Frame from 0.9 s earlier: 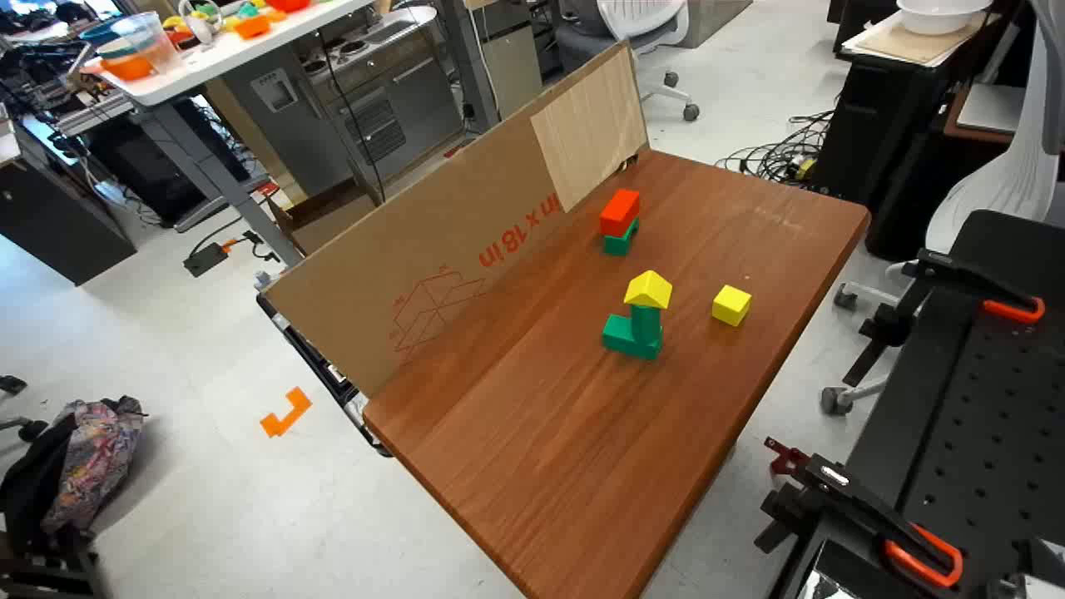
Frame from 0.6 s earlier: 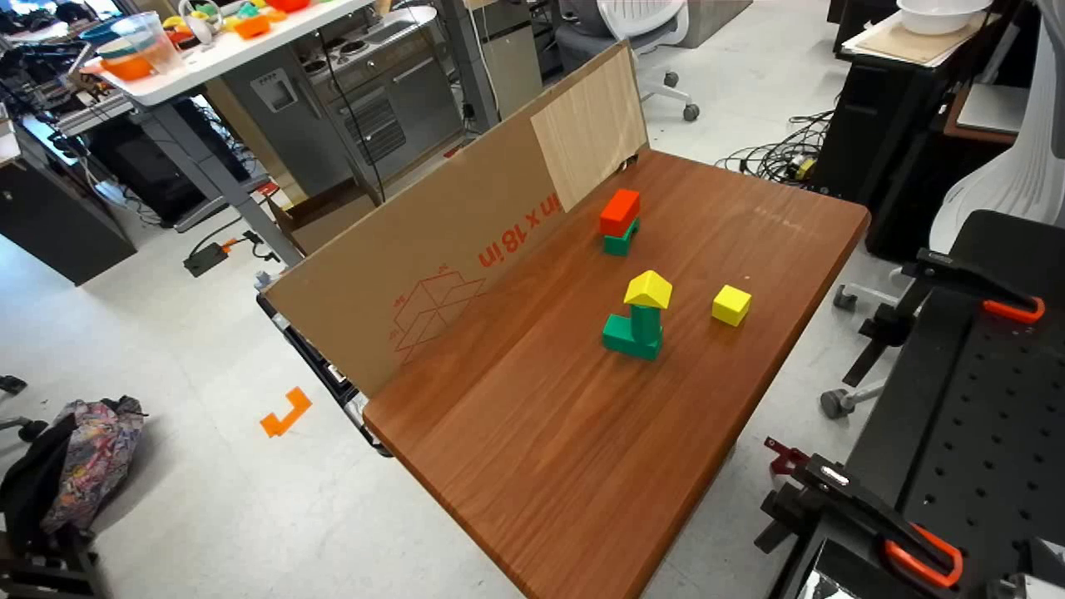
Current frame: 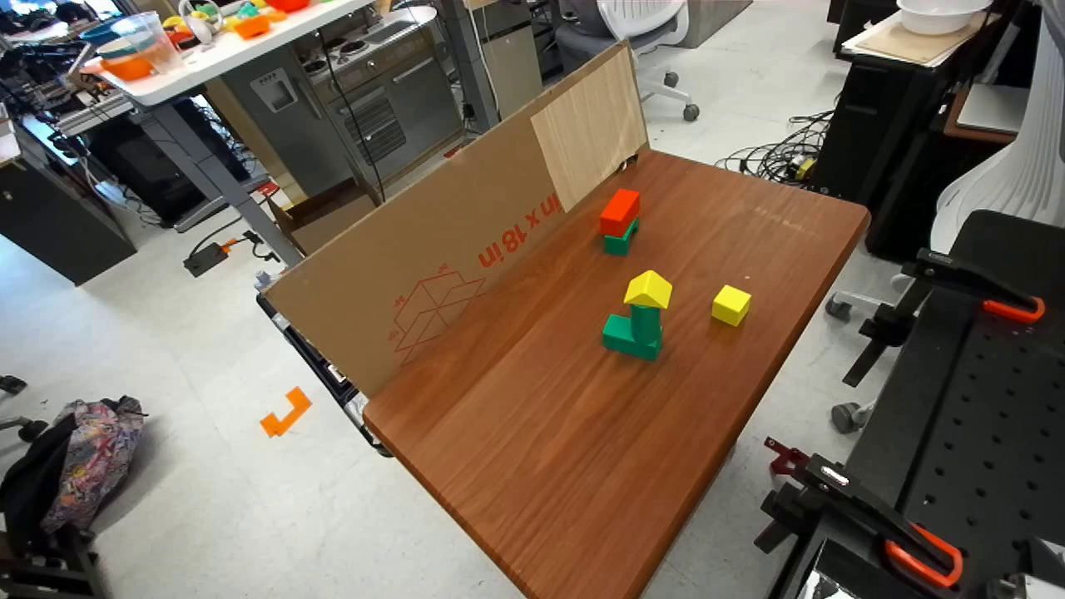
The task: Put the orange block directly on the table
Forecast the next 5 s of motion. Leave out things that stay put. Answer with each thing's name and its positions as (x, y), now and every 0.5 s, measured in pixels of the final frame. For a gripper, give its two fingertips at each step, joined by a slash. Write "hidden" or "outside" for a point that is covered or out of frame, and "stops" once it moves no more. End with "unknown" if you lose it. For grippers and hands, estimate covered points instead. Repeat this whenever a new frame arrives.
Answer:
gripper: outside outside outside outside (1000, 79)/(865, 137) (907, 204)/(785, 233) (810, 208)/(715, 217) (741, 179)/(658, 197) (710, 187)/(641, 222) (660, 165)/(608, 211) (644, 151)/(606, 201)

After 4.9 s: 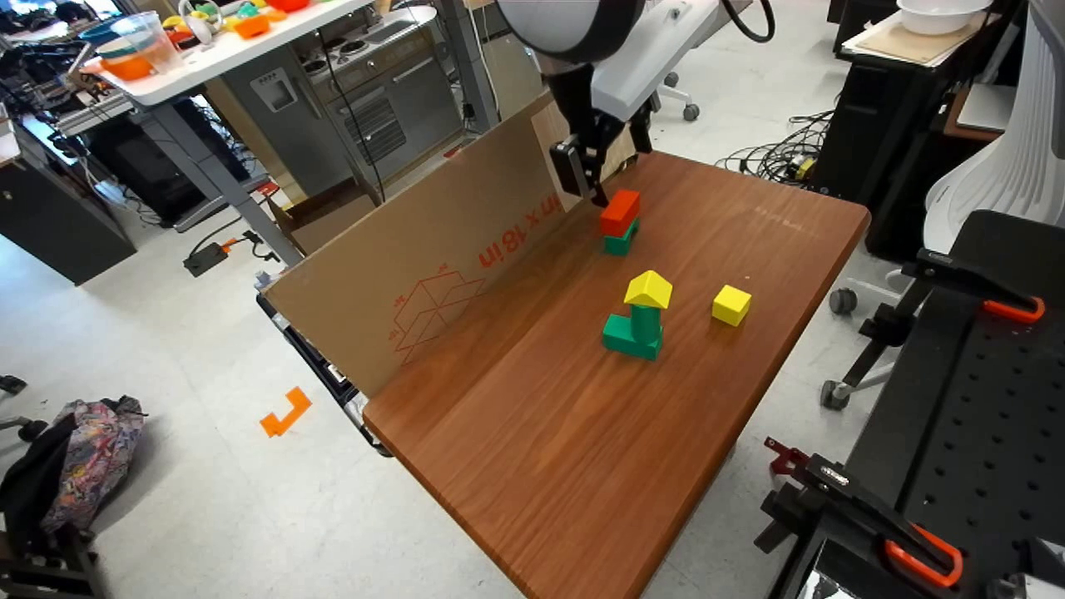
orange rectangular block: (619, 213) (619, 213) (619, 213) (623, 211) (626, 209) (638, 210) (683, 220) (728, 230) (760, 238) stops
gripper: (643, 151)/(604, 201) (639, 161)/(609, 211) (634, 180)/(608, 229) (637, 191)/(612, 240) (639, 199)/(621, 234) (653, 200)/(635, 234) (740, 204)/(718, 240) (781, 227)/(759, 263) (785, 223)/(754, 272) (784, 179)/(743, 231) (783, 77)/(729, 132)

